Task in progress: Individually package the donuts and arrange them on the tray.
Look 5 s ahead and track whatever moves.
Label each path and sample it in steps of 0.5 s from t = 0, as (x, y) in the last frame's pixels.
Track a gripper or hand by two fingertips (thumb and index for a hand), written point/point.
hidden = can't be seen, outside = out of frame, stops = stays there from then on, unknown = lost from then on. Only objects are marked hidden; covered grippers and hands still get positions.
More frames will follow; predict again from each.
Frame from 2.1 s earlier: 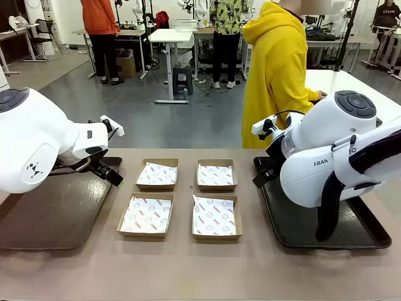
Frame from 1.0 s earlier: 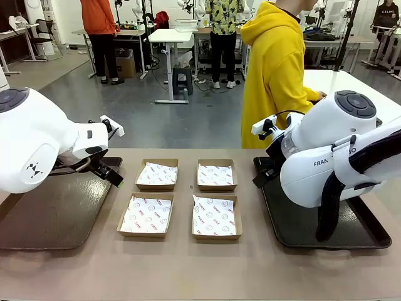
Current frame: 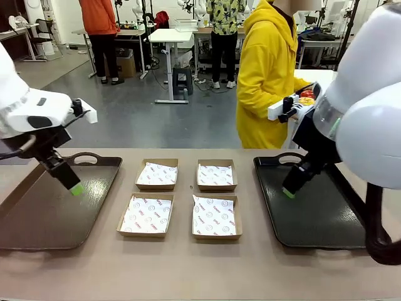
small black serving tray: (315, 101) (305, 105) (262, 108) (220, 110) (198, 115) (189, 120) (180, 125) (181, 126) (185, 125) (194, 123) (198, 121)
yellow sprinkled donut: (306, 102) (287, 102) (243, 101) (207, 100) (189, 104) (179, 108) (167, 112) (166, 114) (171, 113) (181, 111) (184, 110)
red glazed donut: (308, 95) (303, 100) (263, 100) (228, 101) (213, 106) (205, 110) (195, 113) (195, 114) (199, 113) (208, 113) (211, 111)
purple donut with white drizzle: hidden hidden (252, 109) (206, 109) (182, 114) (170, 119) (160, 125) (161, 127) (166, 125) (176, 124) (180, 121)
chocolate donut with nuts: hidden hidden (276, 108) (233, 111) (210, 118) (203, 122) (195, 127) (197, 128) (200, 127) (209, 126) (213, 123)
hand on the left: outside (278, 106)/(276, 112) (229, 105)/(226, 110) (187, 104)/(184, 108) (165, 107)/(162, 110) (152, 111)/(148, 115) (138, 117)/(134, 120) (138, 120)/(134, 123) (143, 118)/(139, 121) (153, 117)/(149, 120) (158, 116)/(154, 118)
hand on the right: outside outside (285, 103)/(290, 104) (252, 107)/(256, 110) (237, 114)/(242, 118) (233, 118)/(238, 121) (224, 120)/(230, 124) (225, 121)/(230, 125) (229, 120)/(234, 124) (237, 120)/(242, 123) (239, 119)/(244, 122)
robot's left gripper: (81, 193)/(63, 173) (81, 193)/(63, 175) (74, 154)/(64, 166) (26, 117)/(36, 153) (10, 128)/(18, 164) (13, 132)/(18, 168) (13, 131)/(19, 167) (13, 131)/(19, 167) (13, 131)/(19, 167) (32, 127)/(30, 160) (112, 118)/(87, 133)
robot's right gripper: (312, 172)/(287, 193) (310, 173)/(285, 191) (321, 155)/(308, 144) (362, 158)/(381, 128) (387, 189)/outside (386, 189)/outside stops

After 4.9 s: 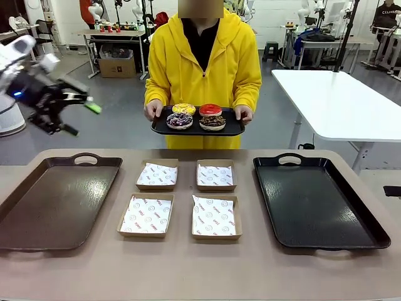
purple donut with white drizzle: (179, 121) (181, 119) (184, 118) stops
paper-lined cardboard box: (157, 174) (157, 174) (157, 174) (157, 174) (157, 174) (157, 174) (157, 174) (157, 174) (155, 174) (154, 159) (151, 137)
hand on the left: (157, 116)/(154, 119) (159, 116)/(155, 118) (161, 115)/(157, 117) (163, 115)/(158, 117) (164, 115)/(159, 117) (164, 115)/(160, 117) (164, 115)/(160, 117) (165, 115)/(160, 117) (165, 115)/(160, 117) (164, 114)/(159, 116) (170, 112)/(165, 115)
robot's left gripper: (102, 115)/(80, 134) (123, 149)/(95, 149) (141, 162)/(114, 160) (143, 162)/(117, 161) (143, 163)/(117, 162) (149, 165)/(125, 164) (148, 169)/(132, 168) (141, 173)/(138, 173) (141, 172)/(140, 172) (137, 157)/(137, 157) (133, 127)/(133, 127)

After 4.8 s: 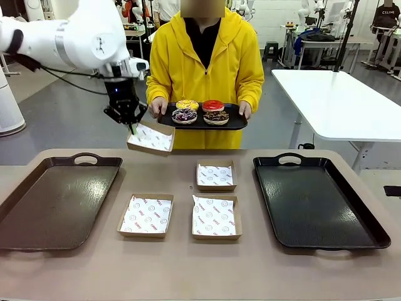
small black serving tray: (202, 116) (204, 117) (205, 118) (205, 117) (206, 117) (206, 117) (201, 117) (192, 118) (189, 118) (190, 118) (195, 117)
yellow sprinkled donut: (187, 106) (189, 106) (190, 107) (179, 94) (166, 112) (156, 132) (155, 133) (142, 135) (101, 146) (77, 156) (73, 159)
red glazed donut: (213, 107) (214, 107) (216, 108) (216, 107) (216, 107) (215, 107) (211, 108) (202, 109) (199, 108) (201, 108) (207, 108)
purple donut with white drizzle: (184, 116) (186, 117) (187, 118) (187, 118) (188, 118) (188, 118) (183, 117) (174, 117) (171, 117) (172, 117) (178, 116)
chocolate donut with nuts: (216, 118) (218, 119) (219, 120) (219, 120) (220, 120) (220, 119) (215, 118) (206, 118) (203, 118) (205, 118) (210, 118)
paper-lined cardboard box: (152, 138) (151, 135) (151, 132) (150, 131) (151, 131) (152, 132) (150, 132) (137, 134) (94, 144) (71, 155) (67, 158)
hand on the left: (163, 114)/(158, 116) (181, 110)/(175, 113) (199, 107)/(192, 110) (186, 90)/(177, 95) (177, 110)/(166, 115) (167, 127)/(156, 133) (151, 107)/(148, 112) (150, 113)/(146, 116) (146, 114)/(142, 117) (148, 114)/(144, 117) (154, 113)/(150, 116)
hand on the right: (241, 114)/(246, 117) (242, 116)/(247, 119) (242, 118)/(248, 120) (242, 118)/(248, 120) (242, 117)/(248, 120) (242, 117)/(248, 119) (238, 117)/(244, 119) (229, 118)/(235, 120) (226, 117)/(232, 119) (228, 117)/(234, 119) (233, 117)/(240, 119)
robot's left gripper: (134, 133)/(133, 133) (133, 127)/(133, 127) (133, 127)/(133, 127) (133, 127)/(133, 127) (133, 127)/(133, 127) (133, 127)/(133, 127) (133, 127)/(133, 127) (122, 127)/(121, 127) (73, 139)/(73, 139) (52, 149)/(51, 149) (50, 151)/(50, 151)
robot's right gripper: (387, 191)/outside (387, 191)/outside (387, 191)/outside (387, 191)/outside (387, 191)/outside (387, 191)/outside (387, 191)/outside (359, 180)/(368, 153) (289, 151)/(277, 129) (264, 149)/(245, 135) (264, 149)/(244, 136)

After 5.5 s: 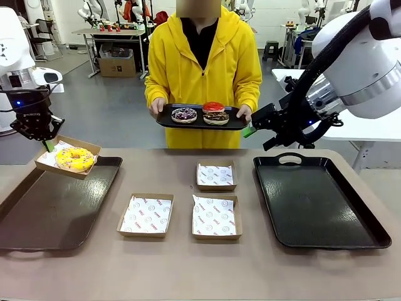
yellow sprinkled donut: (75, 159) (76, 163) (78, 169) (78, 169) (78, 169) (78, 169) (78, 169) (79, 169) (79, 169) (84, 167) (89, 175)
paper-lined cardboard box: (68, 157) (70, 162) (72, 168) (72, 168) (72, 168) (72, 168) (72, 168) (72, 168) (73, 168) (78, 166) (83, 175)
robot's left gripper: (50, 151)/(50, 151) (50, 156)/(50, 156) (54, 163)/(54, 163) (54, 162)/(54, 162) (54, 162)/(54, 162) (54, 162)/(54, 162) (54, 162)/(54, 162) (54, 162)/(54, 162) (54, 163)/(54, 163) (59, 160)/(58, 160) (71, 166)/(60, 166)
robot's right gripper: (263, 149)/(244, 136) (260, 155)/(235, 150) (253, 159)/(227, 159) (248, 172)/(222, 172) (250, 172)/(224, 172) (250, 173)/(224, 172) (246, 177)/(221, 176) (232, 178)/(229, 178) (234, 175)/(227, 175) (231, 175)/(231, 175) (231, 175)/(231, 175)

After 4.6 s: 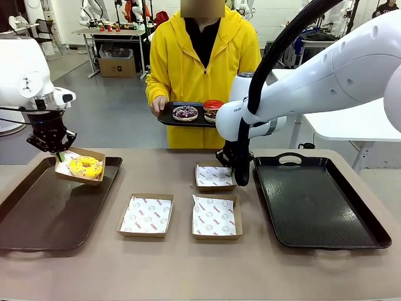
yellow sprinkled donut: (86, 167) (90, 177) stops
red glazed donut: (214, 107) (214, 107) (214, 107) (214, 107) (214, 107) (215, 107) (215, 107) (214, 106) (213, 106) (213, 101) (212, 91)
paper-lined cardboard box: (80, 166) (84, 177) stops
paper-lined cardboard box: (216, 176) (216, 176) (216, 176) (216, 176) (218, 172) (222, 147) (226, 133) stops
hand on the right: outside outside outside outside outside outside outside outside (209, 98)/(214, 104) (206, 94)/(211, 100) (200, 87)/(205, 92)
robot's left gripper: (62, 161)/(61, 161) (77, 165)/(55, 165) (78, 162)/(58, 163) (81, 158)/(54, 160) (82, 149)/(54, 154) (62, 106)/(45, 127) (10, 106)/(9, 139) (6, 132)/(5, 165) stops
robot's right gripper: (231, 175)/(231, 175) (231, 175)/(231, 175) (231, 175)/(231, 175) (232, 175)/(231, 175) (233, 175)/(233, 175) (239, 151)/(238, 151) (248, 128)/(248, 128) (247, 131)/(247, 131) stops

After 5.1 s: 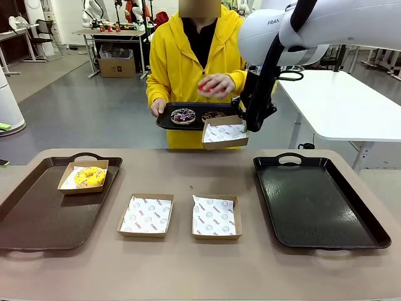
small black serving tray: (200, 117) (199, 116) (196, 117) (190, 120) (182, 122) (181, 122) (185, 122) (195, 119) (198, 118) (200, 117) (202, 117)
red glazed donut: (212, 89) (224, 130) (224, 132) (224, 132) (233, 130) (279, 139) (294, 147) (286, 153) (287, 153) (286, 156) (284, 164)
purple donut with white drizzle: (183, 116) (182, 115) (179, 116) (174, 120) (164, 122) (163, 122) (167, 122) (177, 119) (180, 117) stops
chocolate donut with nuts: (214, 119) (213, 117) (211, 119) (206, 122) (197, 124) (196, 124) (200, 124) (210, 121) (213, 119) stops
paper-lined cardboard box: (226, 132) (226, 132) (226, 134) (226, 134) (238, 130) (286, 139) (301, 147) (294, 153) (295, 152) (294, 156) (291, 164)
hand on the left: (160, 113)/(157, 116) (159, 112)/(155, 115) (157, 113)/(153, 116) (151, 117)/(147, 120) (140, 119)/(137, 122) (140, 118)/(136, 121) (144, 117)/(140, 120) (155, 114)/(151, 117) (158, 113)/(154, 116) (160, 112)/(156, 115) (161, 112)/(157, 115)
hand on the right: (199, 85)/(204, 91) (207, 130)/(212, 135) (212, 110)/(221, 115) (234, 115)/(239, 117) (222, 118)/(228, 120) (221, 120)/(228, 122) (226, 120)/(232, 124) (236, 119)/(242, 124) (238, 118)/(244, 122) (239, 118)/(246, 121) (240, 117)/(247, 120)
robot's left gripper: (9, 132)/(7, 165) (9, 132)/(7, 165) (9, 132)/(7, 165) (9, 132)/(7, 165) (23, 140)/(13, 169) (73, 153)/(44, 171) (114, 181)/(79, 186) (128, 198)/(95, 201) (128, 196)/(95, 199) (128, 196)/(95, 200) (131, 207)/(99, 208)
robot's right gripper: (247, 131)/(246, 131) (247, 131)/(246, 131) (247, 131)/(246, 131) (247, 131)/(246, 131) (258, 128)/(258, 128) (315, 134)/(315, 134) (318, 145)/(318, 145) (311, 151)/(311, 151) (312, 151)/(311, 151) (312, 151)/(311, 151) (307, 164)/(307, 164)

